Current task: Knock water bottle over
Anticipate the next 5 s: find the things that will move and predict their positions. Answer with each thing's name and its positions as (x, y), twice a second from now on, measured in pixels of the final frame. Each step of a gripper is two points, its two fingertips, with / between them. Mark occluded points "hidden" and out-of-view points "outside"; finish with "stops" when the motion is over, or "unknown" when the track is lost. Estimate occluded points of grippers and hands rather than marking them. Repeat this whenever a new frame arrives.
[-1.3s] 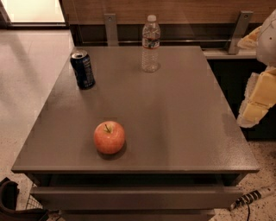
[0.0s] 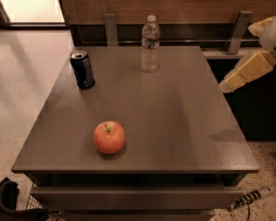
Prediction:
robot gripper with yellow fingers: (223, 88)/(250, 28) (203, 74)/(235, 24) (184, 60)/(220, 20) (177, 58)/(211, 23) (169, 57)/(202, 26) (161, 56)/(192, 29) (153, 57)/(182, 33) (145, 58)/(172, 36) (142, 55)/(163, 38) (142, 50)/(155, 40) (142, 49)/(151, 41)

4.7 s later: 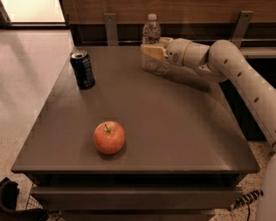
clear plastic water bottle: (151, 44) (149, 43) (148, 43) (150, 36) (154, 36) (158, 39) (159, 45) (160, 51) (158, 60) (155, 68) (155, 68)
robot gripper with yellow fingers: (142, 49)/(152, 41) (142, 49)/(151, 40) (141, 48)/(150, 39) (142, 43)/(150, 33) (146, 43)/(152, 34) (150, 47)/(154, 37) (152, 53)/(156, 43) (154, 59)/(158, 48) (153, 68)/(157, 57) (151, 77)/(154, 65) (151, 76)/(154, 65)

